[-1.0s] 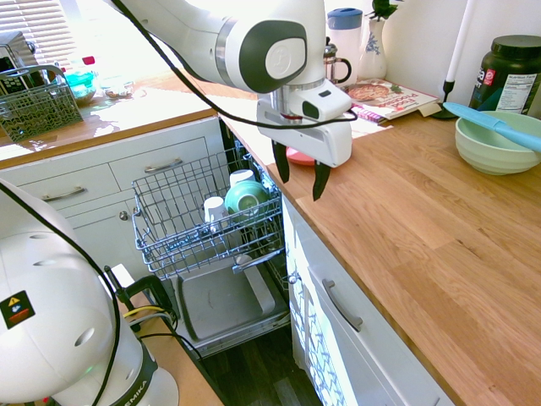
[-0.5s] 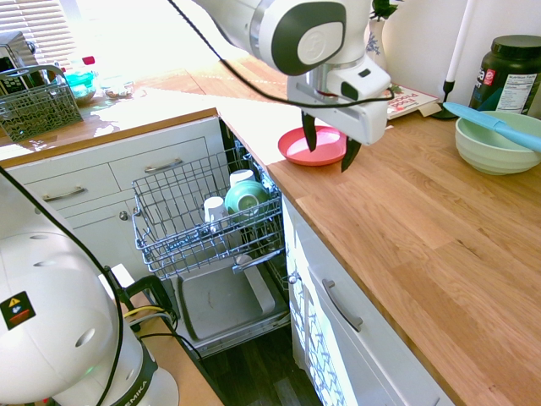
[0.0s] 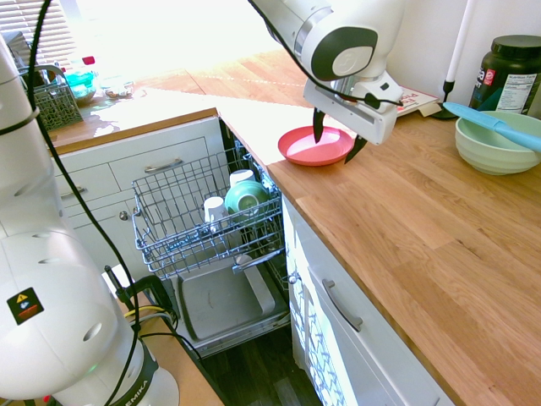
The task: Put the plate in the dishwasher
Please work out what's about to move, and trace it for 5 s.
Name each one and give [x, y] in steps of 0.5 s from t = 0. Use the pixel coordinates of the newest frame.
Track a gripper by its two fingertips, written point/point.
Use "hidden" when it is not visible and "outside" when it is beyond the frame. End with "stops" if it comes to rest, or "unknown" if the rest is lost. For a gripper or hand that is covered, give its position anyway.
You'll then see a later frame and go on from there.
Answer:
red plastic plate: [316, 145] [314, 145] [310, 143] [305, 141] [301, 136] [298, 109] [236, 76] [195, 143] [191, 173] [184, 187] [177, 196]
robot gripper: [317, 143]/[345, 163] [307, 146]/[334, 166] [310, 149]/[329, 165] [314, 153]/[325, 163] [318, 150]/[323, 156] [325, 106]/[329, 111] [258, 55]/[262, 59] [203, 117]/[208, 116] [189, 146]/[194, 144] [181, 160]/[186, 158] [173, 169]/[178, 166]

